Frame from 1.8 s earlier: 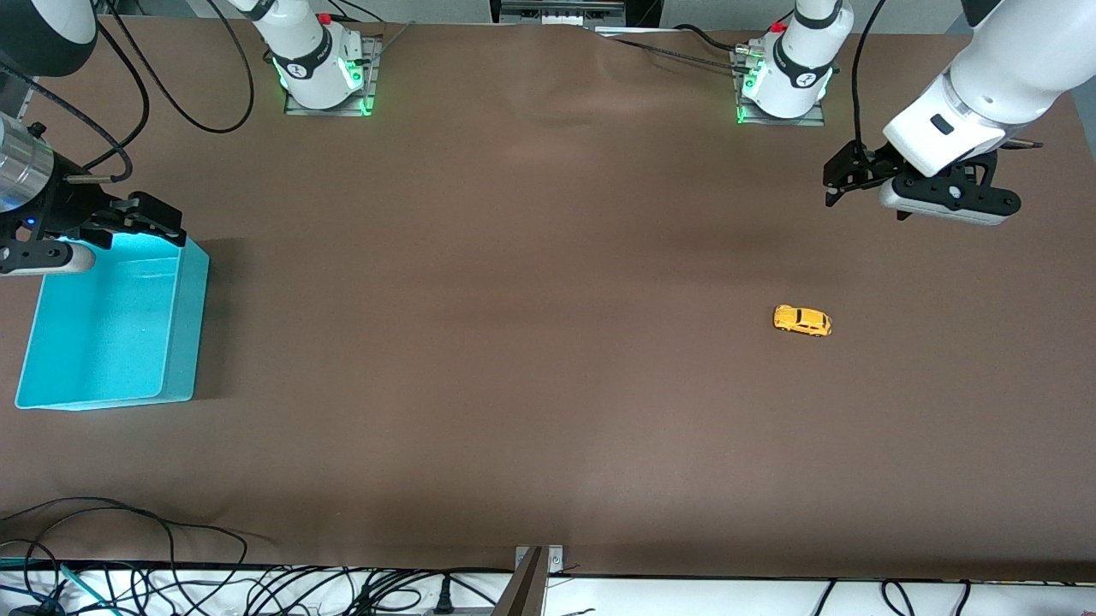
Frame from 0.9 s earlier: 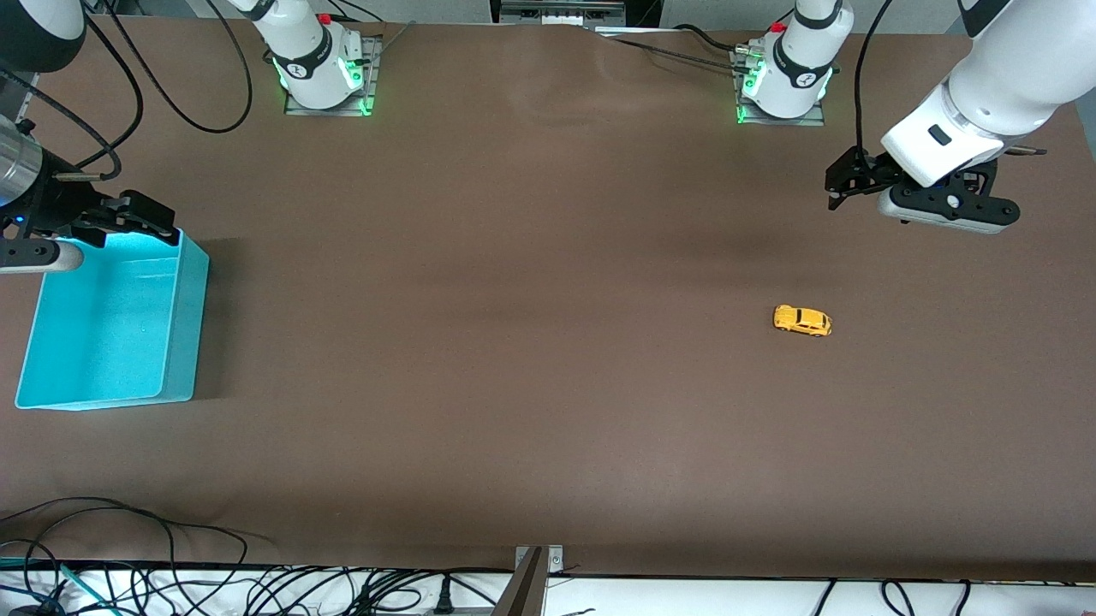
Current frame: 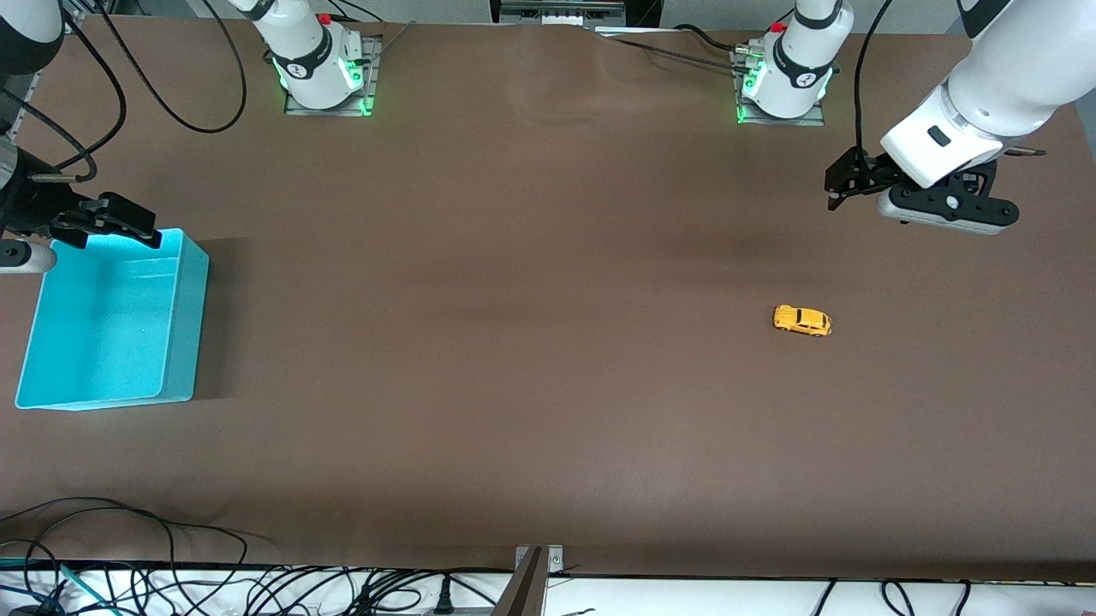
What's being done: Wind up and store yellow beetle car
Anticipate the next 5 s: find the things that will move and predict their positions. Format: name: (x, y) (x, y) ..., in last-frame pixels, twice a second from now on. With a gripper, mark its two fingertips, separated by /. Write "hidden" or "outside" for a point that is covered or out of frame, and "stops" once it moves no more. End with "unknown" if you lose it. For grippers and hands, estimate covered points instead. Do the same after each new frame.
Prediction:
robot's left gripper: (834, 203)/(900, 216) (836, 204)/(902, 216) (835, 204)/(901, 216) (835, 204)/(901, 216) (834, 204)/(900, 216) (834, 204)/(900, 216) (834, 204)/(900, 216) (840, 213)/(905, 223) (841, 229)/(905, 242) (855, 244)/(906, 280) (839, 273)/(869, 320)
robot's right gripper: (88, 242)/(155, 242) (93, 243)/(160, 241) (95, 244)/(162, 242) (98, 245)/(164, 243) (101, 245)/(166, 243) (101, 245)/(166, 243) (105, 249)/(169, 247) (113, 258)/(175, 257) (110, 265)/(173, 264) (113, 273)/(175, 272) (117, 279)/(179, 278)

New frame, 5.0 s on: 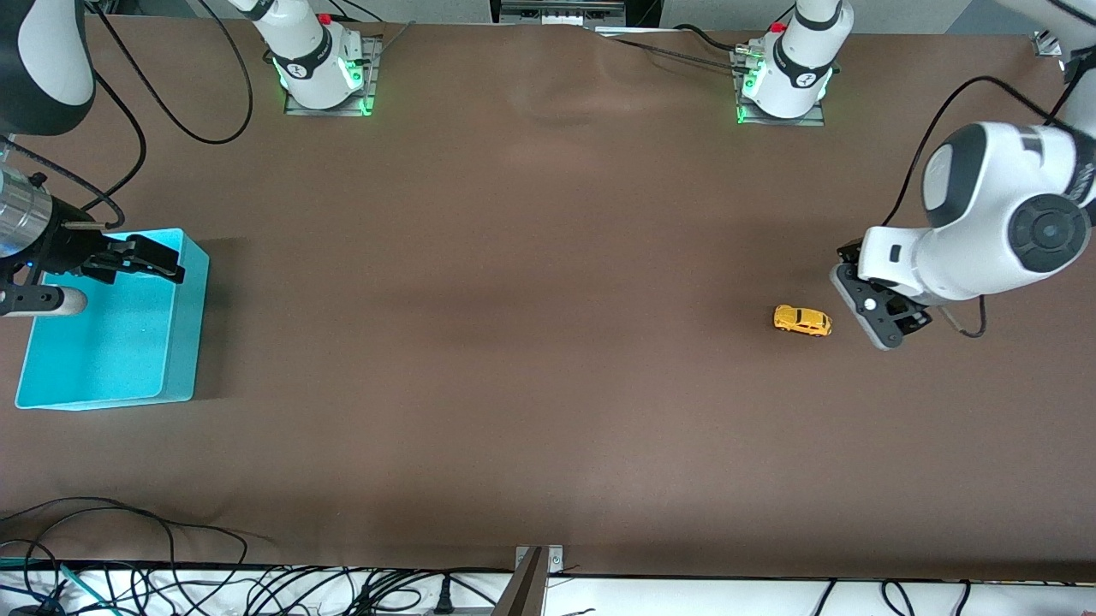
yellow beetle toy car: (801, 320) (801, 320) (801, 320) (801, 320) (802, 321) (806, 322) (840, 327) (863, 330) (886, 332) (904, 334) (880, 330)
robot's left gripper: (841, 271)/(873, 318) (813, 286)/(827, 332) (806, 295)/(812, 338) (804, 302)/(808, 338) (803, 312)/(805, 332) (805, 312)/(807, 332) (844, 317)/(846, 337) (875, 320)/(878, 341) (900, 323)/(904, 343) (906, 324)/(909, 344) (911, 316)/(915, 349)
robot's right gripper: (116, 278)/(179, 277) (122, 285)/(183, 284) (125, 289)/(186, 288) (134, 296)/(195, 295) (141, 298)/(201, 297) stops

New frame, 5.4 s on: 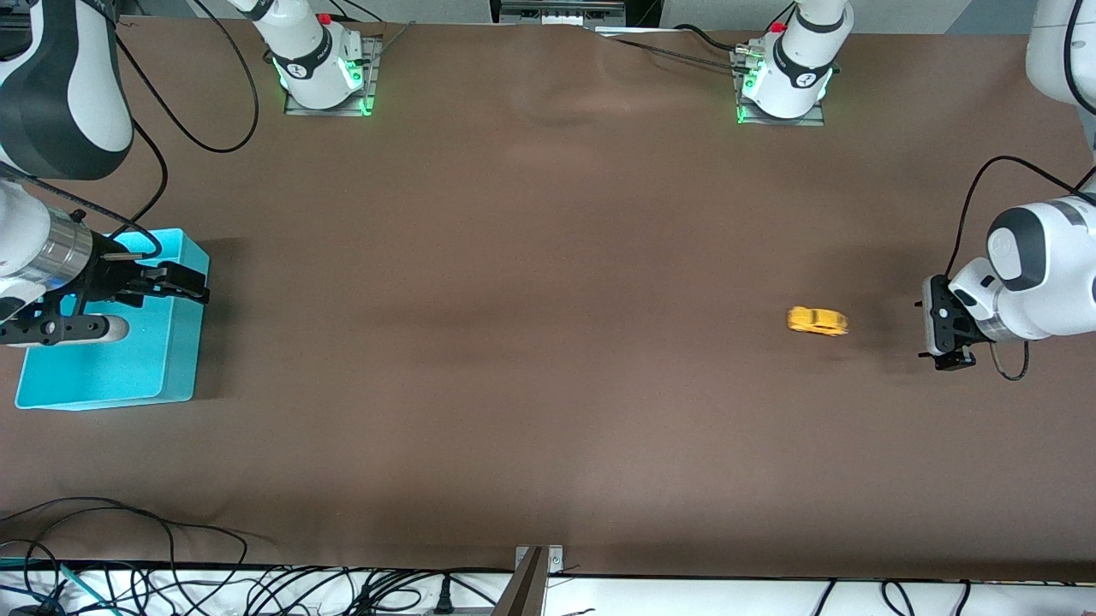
yellow beetle toy car: (817, 320) (602, 297) (387, 275) (235, 260) stops
robot's left gripper: (921, 308)/(925, 355) (928, 287)/(937, 337) (914, 265)/(929, 317) (910, 259)/(928, 311) (903, 251)/(931, 300) (855, 225)/(906, 263) (868, 240)/(931, 269) (867, 233)/(935, 248) (866, 206)/(935, 219) (863, 198)/(931, 209) (866, 191)/(934, 202)
robot's right gripper: (144, 300)/(204, 297) (145, 300)/(205, 296) (145, 301)/(205, 291) (162, 297)/(214, 267) (189, 309)/(224, 264) (213, 308)/(239, 262) (228, 286)/(248, 241) (223, 277)/(239, 232) (226, 276)/(238, 232) stops

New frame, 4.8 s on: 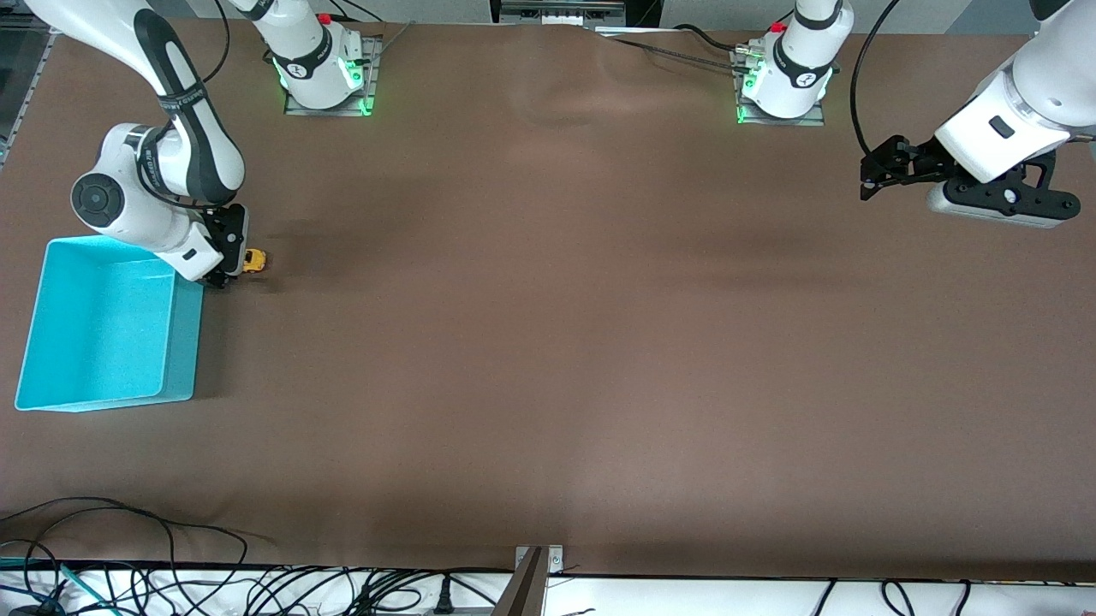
yellow beetle toy car: (238, 260) (238, 260) (238, 260) (226, 264) (200, 271) (172, 279) (131, 289) (122, 297) (123, 305) (130, 314) (132, 318)
robot's right gripper: (231, 276)/(237, 234) (235, 280)/(239, 239) (238, 270)/(240, 250) (239, 276)/(240, 256) (218, 292)/(219, 268) (169, 291)/(169, 266) (127, 297)/(124, 273) (118, 311)/(115, 289) (123, 317)/(120, 296) (134, 323)/(131, 303) (136, 330)/(131, 305)

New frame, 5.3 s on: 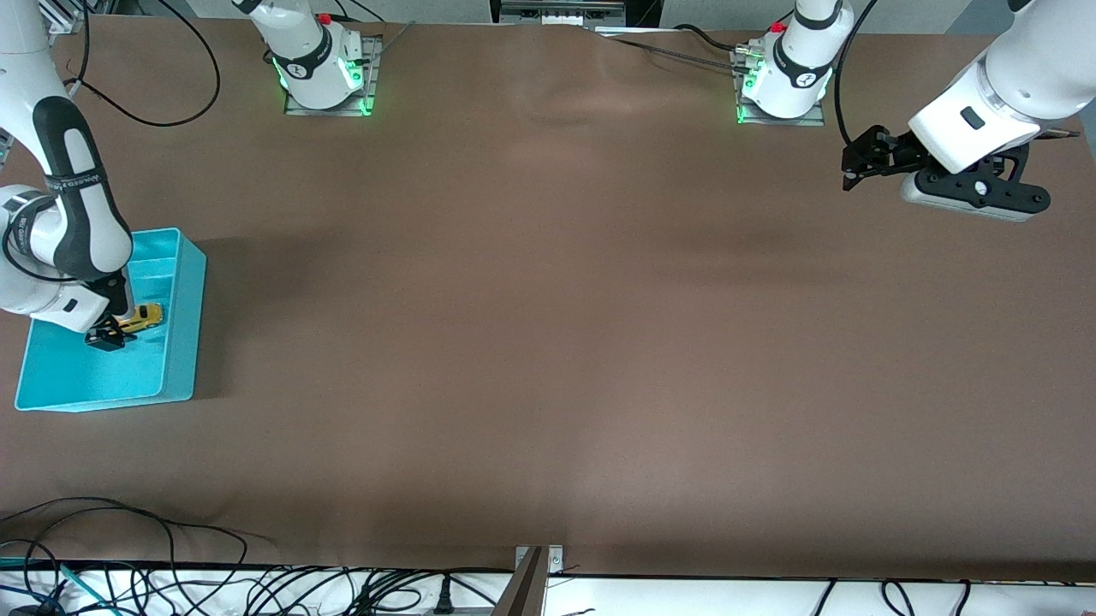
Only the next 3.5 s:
robot's right gripper: (133, 336)/(126, 297) (111, 335)/(103, 291) (88, 307)/(93, 257) (86, 284)/(110, 235) (107, 273)/(147, 233) (130, 267)/(180, 238) (134, 243)/(192, 230) (136, 212)/(196, 207)

